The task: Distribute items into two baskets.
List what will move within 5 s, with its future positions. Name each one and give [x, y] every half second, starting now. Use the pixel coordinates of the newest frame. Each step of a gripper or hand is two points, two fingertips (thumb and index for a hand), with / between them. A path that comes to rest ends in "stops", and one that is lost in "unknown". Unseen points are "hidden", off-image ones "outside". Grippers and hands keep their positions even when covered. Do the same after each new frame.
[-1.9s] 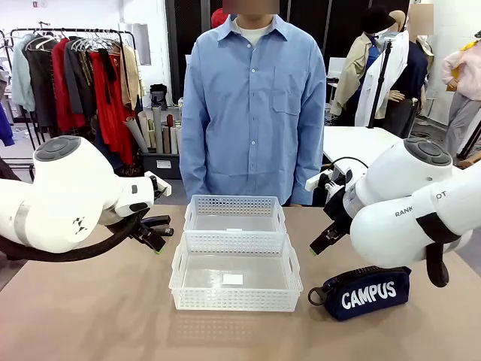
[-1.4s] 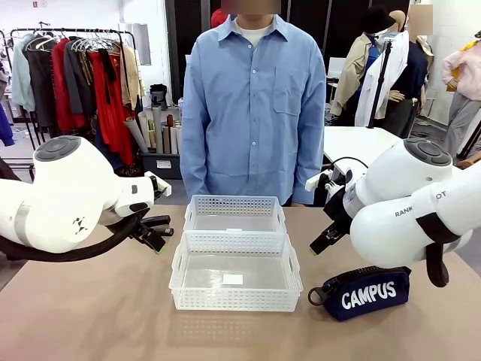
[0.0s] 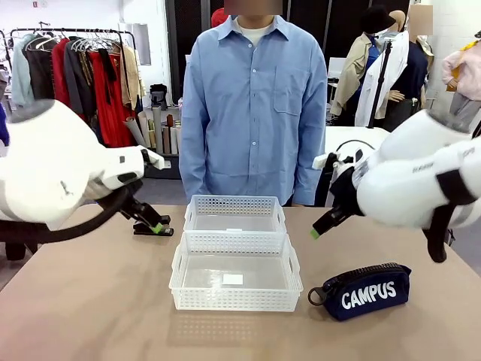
left gripper: [158, 232]/[160, 229] [120, 198]/[123, 195] [81, 182]/[84, 178] [41, 178]/[43, 173] [10, 171]/[12, 166] [3, 168]/[5, 163] stops
right gripper: [314, 237]/[312, 233] [348, 196]/[346, 192] [391, 172]/[389, 168] [440, 160]/[437, 155] [462, 155]/[460, 151] [467, 154]/[465, 150] [469, 156]/[467, 151] [470, 157]/[467, 152] [470, 157]/[467, 153] [468, 161]/[465, 155] [460, 179]/[454, 168]
hand on the right: outside outside outside outside [293, 206]/[299, 215] [306, 189]/[305, 199] [316, 195]/[340, 212] [313, 204]/[345, 223] [311, 209]/[345, 226] [315, 209]/[350, 226] [316, 211]/[351, 229]

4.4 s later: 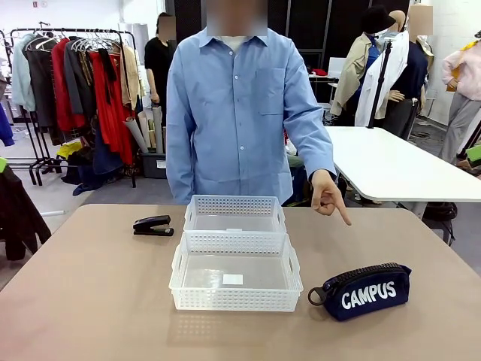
right gripper: [470, 157]/[467, 153] [461, 175]/[456, 166] [453, 193]/[445, 179] [444, 211]/[434, 192] [437, 236]/[417, 210] [419, 251]/[398, 222] [403, 265]/[382, 234] [397, 276]/[374, 245] [392, 287]/[369, 257] [388, 299]/[365, 269] [386, 308]/[364, 277]
hand on the right: [315, 208]/[350, 225] [316, 210]/[351, 228] [317, 212]/[351, 231] [319, 214]/[352, 235] [317, 215]/[350, 234] [316, 215]/[349, 234] [315, 215]/[349, 234] [314, 215]/[348, 235] [312, 215]/[346, 236] stops

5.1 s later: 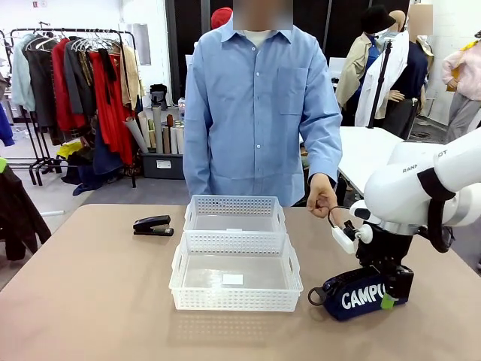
navy CAMPUS pencil case: [366, 292] [367, 292] [371, 294] [366, 268] [361, 241] [367, 200] [381, 175] [384, 174] [388, 173] stops
right gripper: [386, 308]/[364, 277] [380, 303]/[367, 282] [372, 295]/[368, 286] [367, 269]/[364, 261] [362, 244]/[359, 236] [365, 203]/[364, 197] [377, 178]/[376, 172] [381, 177]/[379, 171] [384, 175]/[382, 169] stops
hand on the left: outside outside outside outside outside outside outside outside outside [259, 146]/[257, 155] [254, 142]/[250, 147]
hand on the right: [310, 210]/[342, 231] [286, 185]/[284, 189] [292, 217]/[296, 226] outside outside outside outside outside outside outside outside

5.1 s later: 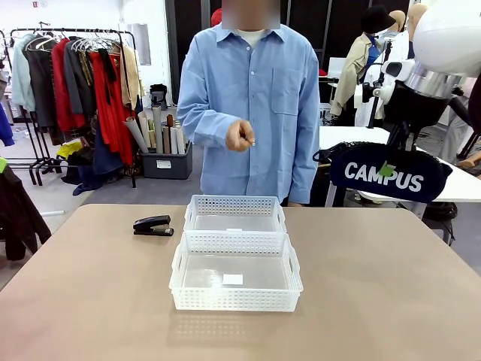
navy CAMPUS pencil case: [389, 172] [389, 172] [388, 173] [388, 175] [380, 176] [361, 175] [343, 177] [326, 185] [315, 190] [364, 180] [395, 187]
right gripper: [385, 174]/[383, 168] [385, 174]/[383, 168] [385, 175]/[382, 169] [384, 177]/[382, 171] [377, 178]/[375, 172] [359, 178]/[357, 172] [342, 181]/[341, 174] [326, 187]/[326, 182] [315, 192]/[315, 187] [365, 183]/[364, 177] [392, 190]/[391, 184]
hand on the left: [253, 141]/[249, 145] [247, 150]/[237, 158] [244, 155]/[231, 165] [245, 153]/[232, 164] [246, 153]/[234, 164] [248, 156]/[236, 167] [249, 157]/[237, 169] [250, 146]/[243, 152] [262, 80]/[247, 59] [266, 75]/[245, 47] [260, 80]/[243, 53]

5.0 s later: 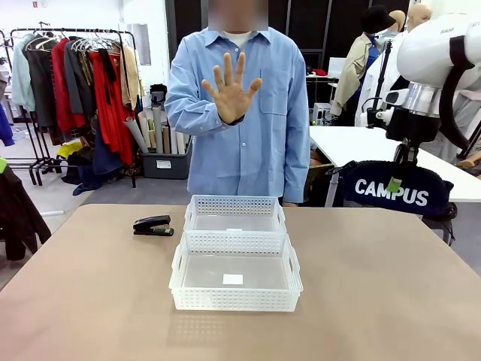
navy CAMPUS pencil case: [395, 187] [398, 188] [398, 188] [398, 188] [398, 188] [397, 189] [388, 199] [371, 219] [352, 230] [321, 234] [288, 235]
right gripper: [392, 190]/[391, 184] [395, 190]/[394, 184] [395, 190]/[394, 184] [395, 190]/[394, 184] [395, 190]/[394, 184] [394, 191]/[393, 185] [385, 202]/[384, 196] [369, 221]/[368, 214] [350, 232]/[349, 225] [320, 237]/[320, 229] [289, 238]/[289, 230]
hand on the left: [260, 80]/[243, 53] [260, 83]/[244, 57] [260, 99]/[248, 79] [252, 155]/[252, 162] [250, 179]/[237, 200] [248, 179]/[231, 201] [247, 176]/[230, 198] [246, 178]/[229, 199] [243, 180]/[226, 203] [247, 180]/[228, 202] [248, 180]/[230, 202]

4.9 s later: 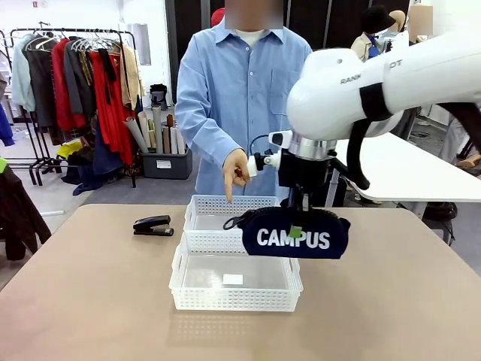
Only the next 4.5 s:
navy CAMPUS pencil case: [295, 233] [264, 241] [252, 248] [243, 256] [243, 265] [244, 270] stops
right gripper: [295, 236]/[295, 229] [265, 245]/[265, 237] [253, 251]/[254, 243] [244, 259]/[245, 251] [244, 268]/[245, 259] [245, 273]/[247, 263] [243, 271]/[245, 254] [250, 262]/[250, 240] [259, 256]/[257, 232] [261, 256]/[258, 232]
hand on the left: [247, 180]/[229, 202] [249, 181]/[232, 202] [250, 182]/[232, 203] [250, 183]/[233, 203] [250, 179]/[239, 195] outside outside outside outside outside

